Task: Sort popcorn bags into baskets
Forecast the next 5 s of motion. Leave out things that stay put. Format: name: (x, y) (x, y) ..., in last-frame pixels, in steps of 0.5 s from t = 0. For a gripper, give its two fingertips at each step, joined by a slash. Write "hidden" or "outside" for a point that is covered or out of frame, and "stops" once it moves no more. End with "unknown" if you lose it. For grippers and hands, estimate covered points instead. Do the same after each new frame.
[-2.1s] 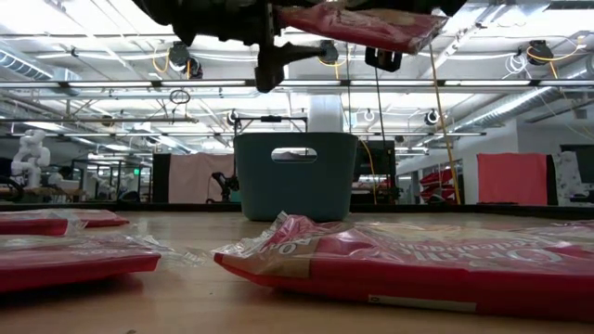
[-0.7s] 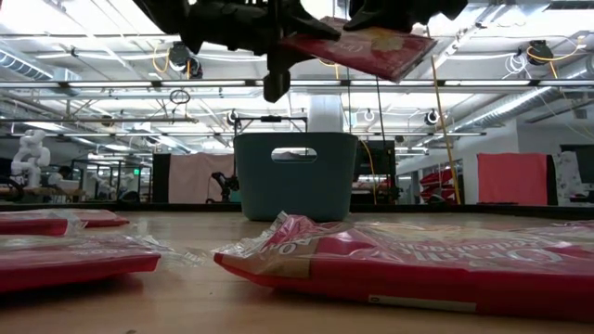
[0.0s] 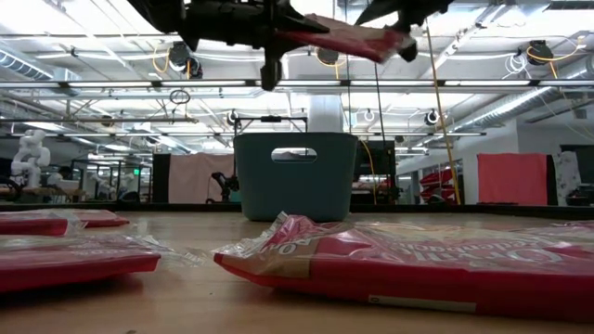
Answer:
red popcorn bag: (343, 38) (302, 71) (290, 102) (294, 119) (297, 135) (296, 146) (294, 155) (290, 158) (296, 152) (298, 151) (283, 163)
teal plastic basket: (295, 175) (295, 175) (295, 175) (295, 175) (295, 175) (295, 175) (294, 175) (290, 175) (289, 175) (288, 175) (281, 174)
robot's left gripper: (328, 33)/(328, 29) (289, 48)/(290, 45) (282, 91)/(284, 87) (291, 119)/(296, 114) (298, 127)/(303, 122) (293, 143)/(299, 138) (291, 150)/(299, 143) (284, 153)/(300, 139) (292, 139)/(295, 136) (290, 142)/(294, 138) (269, 160)/(291, 144)
robot's right gripper: (355, 27)/(359, 48) (383, 27)/(387, 44) (383, 29)/(387, 46) (383, 29)/(388, 46) (384, 33)/(388, 50) (383, 40)/(387, 57) stops

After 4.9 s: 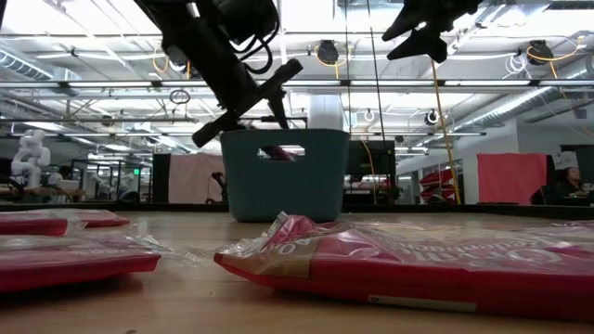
red popcorn bag: (286, 162) (269, 167) hidden hidden hidden hidden hidden hidden hidden hidden hidden
teal plastic basket: (285, 174) (267, 173) (267, 173) (267, 173) (267, 173) (266, 173) (266, 173) (266, 173) (272, 173) (299, 173) (305, 173)
robot's left gripper: (277, 156)/(295, 142) (249, 149)/(284, 124) (231, 114)/(257, 92) (280, 102)/(280, 102) (268, 196)/(269, 196) (259, 171)/(260, 170) (226, 76)/(226, 75) (199, 151)/(199, 150) (195, 185)/(195, 185) (243, 159)/(243, 158) (208, 175)/(209, 174)
robot's right gripper: (382, 40)/(387, 58) (382, 41)/(387, 58) (382, 42)/(387, 60) (375, 49)/(381, 66) (380, 55)/(387, 72) (380, 58)/(387, 74) (380, 60)/(387, 75) (380, 60)/(387, 75) (385, 59)/(392, 76) (394, 66)/(400, 82) (446, 56)/(453, 77)

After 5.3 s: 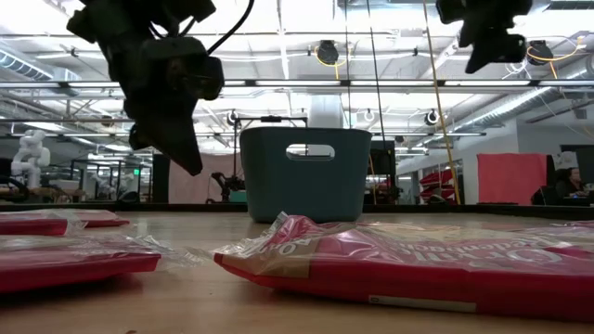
red popcorn bag: (420, 266) (420, 266) (420, 266) (417, 267) (415, 267) (414, 267) (414, 267) (414, 267) (412, 268) (406, 269) (399, 270)
red popcorn bag: (580, 231) (580, 231) (580, 231) (577, 232) (573, 232) (571, 233) (571, 233) (571, 233) (570, 232) (568, 230) (564, 228)
robot's left gripper: (197, 173)/(198, 171) (198, 146)/(200, 143) (200, 97)/(202, 91) (203, 95)/(205, 89) (218, 110)/(220, 105) (221, 113)/(223, 109) (220, 111)/(222, 107) (214, 109)/(216, 104) (213, 110)/(215, 106) (217, 110)/(219, 105) (229, 111)/(231, 107)
robot's right gripper: (464, 46)/(471, 70) (557, 81)/(559, 103) outside outside/(590, 206) outside (592, 208)/(592, 208) outside outside outside outside outside

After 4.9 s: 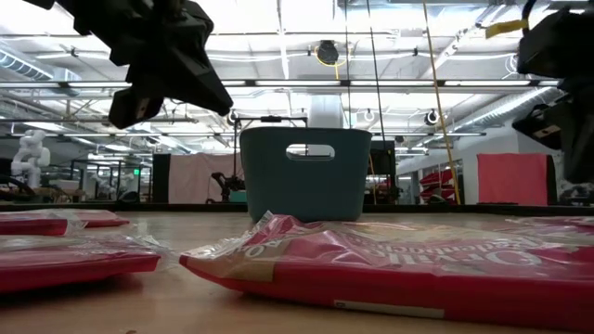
red popcorn bag: (564, 228) (564, 228) (562, 226) (549, 219) (538, 217) (529, 221) (529, 221) (528, 220) (521, 216) (516, 202) (513, 208)
robot's left gripper: (228, 111)/(230, 107) (228, 112)/(230, 108) (226, 117)/(228, 113) (240, 107)/(242, 103) (242, 108)/(244, 104) (239, 109)/(242, 105) (238, 108)/(240, 104) (238, 109)/(240, 105) (237, 109)/(240, 105) (255, 98)/(257, 94) (295, 9)/(297, 3)
robot's right gripper: (582, 177)/(582, 177) outside outside (545, 216)/(545, 216) (454, 171)/(454, 171) outside/(586, 176) outside outside outside/(592, 228) (571, 190)/(571, 190) (552, 69)/(552, 69)

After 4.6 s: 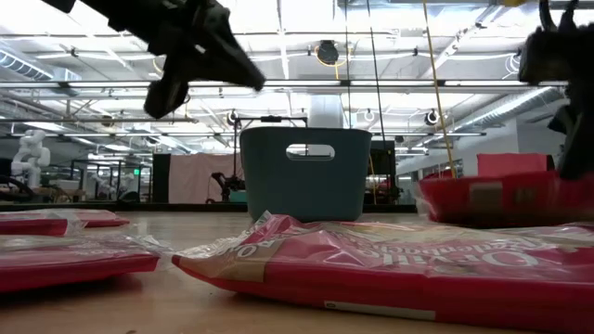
red popcorn bag: (515, 199) (513, 210) (508, 218) (499, 220) (498, 220) (484, 217) (442, 196) (431, 170) (418, 160) (407, 171) (438, 171)
robot's left gripper: (262, 87)/(264, 83) outside (365, 47)/(382, 14) (380, 123)/(415, 88) (373, 147)/(392, 128) (374, 149)/(392, 131) (407, 111)/(426, 85) (360, 131)/(388, 108) (378, 147)/(390, 135) (380, 145)/(405, 138) (382, 168)/(409, 179)
robot's right gripper: (568, 174)/(568, 174) (544, 60)/(544, 60) (533, 105)/(533, 105) outside outside/(589, 208) outside/(567, 214) (535, 176)/(535, 176) (518, 120)/(518, 120) (482, 104)/(482, 104) (450, 112)/(450, 112) (435, 115)/(435, 116)

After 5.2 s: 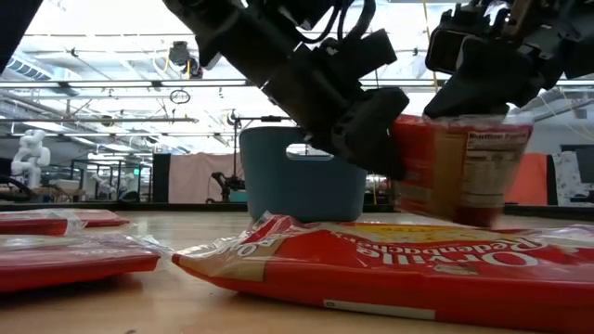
red popcorn bag: (459, 170) (490, 168) (509, 178) (518, 195) (527, 213) (530, 220) (529, 219) (520, 210) (487, 138) (447, 59) (410, 3)
robot's left gripper: (389, 167)/(404, 173) (422, 131)/(423, 131) (439, 117)/(447, 113) (486, 66)/(518, 21) (423, 139)/(445, 124) (429, 192)/(445, 186) (428, 205)/(442, 200) (433, 224)/(447, 218) (413, 172)/(426, 157) outside outside
robot's right gripper: (430, 114)/(430, 114) (436, 97)/(436, 97) (448, 105)/(448, 105) (570, 37)/(570, 37) outside outside/(566, 210) outside/(563, 220) (550, 209)/(515, 193) (524, 169)/(519, 167) outside outside

